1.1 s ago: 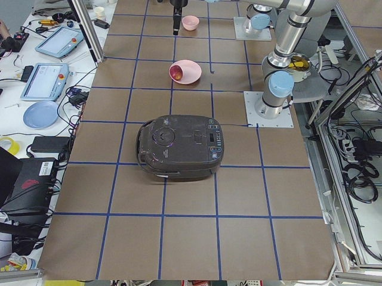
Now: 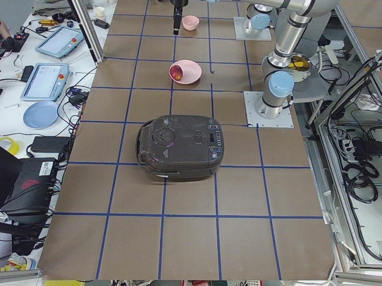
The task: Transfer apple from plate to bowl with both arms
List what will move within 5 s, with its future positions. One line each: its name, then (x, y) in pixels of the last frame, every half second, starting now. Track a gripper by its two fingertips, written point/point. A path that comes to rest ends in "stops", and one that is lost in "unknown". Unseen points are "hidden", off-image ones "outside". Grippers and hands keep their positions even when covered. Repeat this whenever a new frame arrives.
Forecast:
left gripper: (175, 35)/(176, 28) (176, 35)/(176, 28) (176, 35)/(177, 28) (176, 35)/(177, 28) (176, 36)/(177, 29) (177, 36)/(177, 30) (176, 44)/(177, 37) (180, 58)/(180, 50) (182, 67)/(182, 59) (181, 72)/(181, 64) (180, 77)/(180, 69)

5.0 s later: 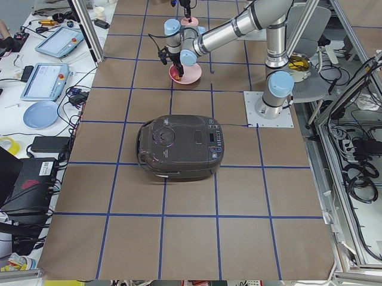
red apple: (176, 72) (174, 65) (173, 58) (175, 51) (182, 44) (188, 37) (189, 43) stops
small pink bowl: (190, 24) hidden hidden hidden hidden (190, 46) stops
left gripper: (180, 77)/(180, 69) (178, 70)/(178, 62) (175, 63)/(176, 55) (178, 55)/(178, 48) (184, 48)/(184, 40) (191, 40)/(190, 33) (194, 44)/(192, 38) (194, 43)/(192, 36) (189, 37)/(189, 30) (184, 32)/(184, 26) (178, 32)/(179, 26)
right gripper: (190, 22)/(189, 18) (190, 27)/(189, 24) (190, 32)/(189, 29) (190, 35)/(189, 32) outside outside outside outside outside outside outside

